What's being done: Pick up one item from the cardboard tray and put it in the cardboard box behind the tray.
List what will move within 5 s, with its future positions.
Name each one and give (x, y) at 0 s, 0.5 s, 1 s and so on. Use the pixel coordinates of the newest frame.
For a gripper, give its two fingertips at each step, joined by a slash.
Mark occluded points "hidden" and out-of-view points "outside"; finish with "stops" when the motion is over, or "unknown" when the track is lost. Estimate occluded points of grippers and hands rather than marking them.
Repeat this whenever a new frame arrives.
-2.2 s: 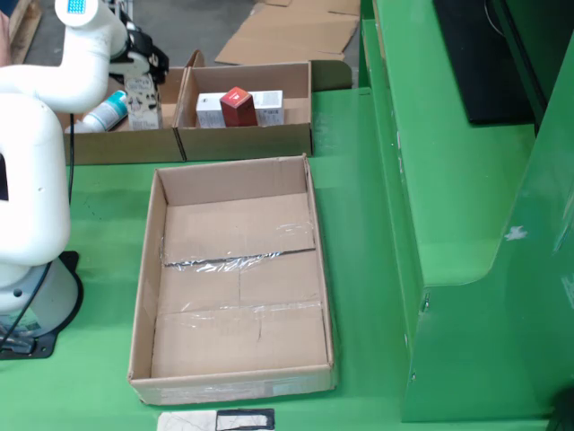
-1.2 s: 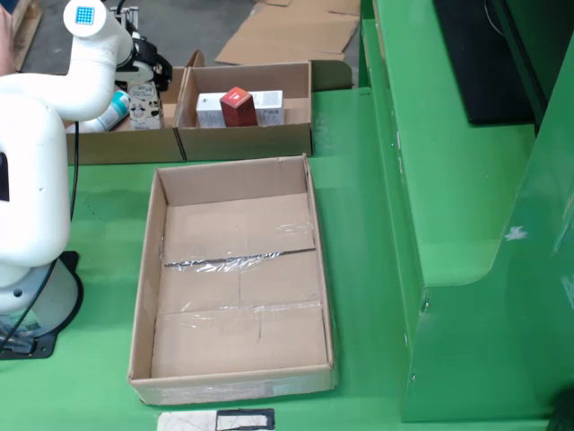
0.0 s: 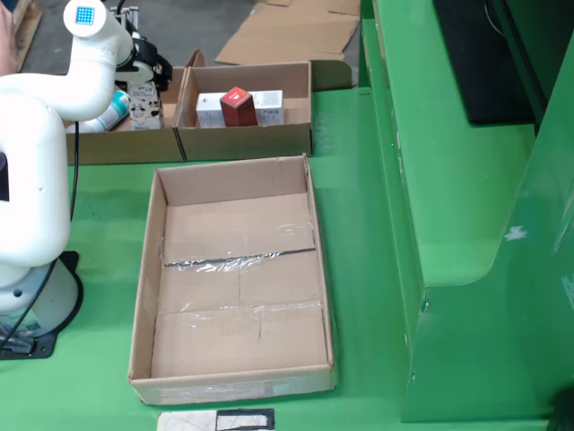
white patterned carton: (144, 101) (144, 101) (137, 96) (133, 103) (133, 103) (132, 103) (130, 104) (128, 104) (128, 104) (127, 104) (121, 102)
robot's right gripper: (140, 87)/(164, 87) (140, 87)/(164, 87) (128, 80)/(153, 81) (127, 93)/(151, 93) (127, 93)/(151, 93) (127, 93)/(151, 93) (125, 93)/(150, 93) (119, 94)/(143, 95) (119, 94)/(143, 95) (119, 94)/(143, 95) (113, 94)/(137, 95)

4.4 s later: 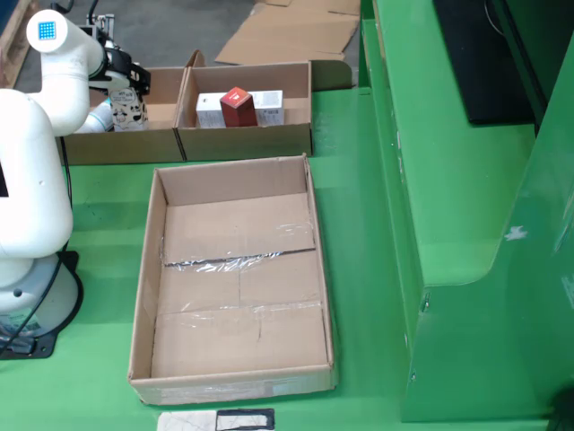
white patterned carton: (128, 104) (122, 102) (116, 100) (115, 100) (115, 100) (115, 100) (117, 100) (124, 99) stops
robot's right gripper: (119, 94)/(143, 95) (115, 94)/(139, 95) (105, 95)/(129, 96) (105, 95)/(129, 96) (105, 95)/(129, 96) (97, 94)/(134, 95) (83, 95)/(139, 97) stops

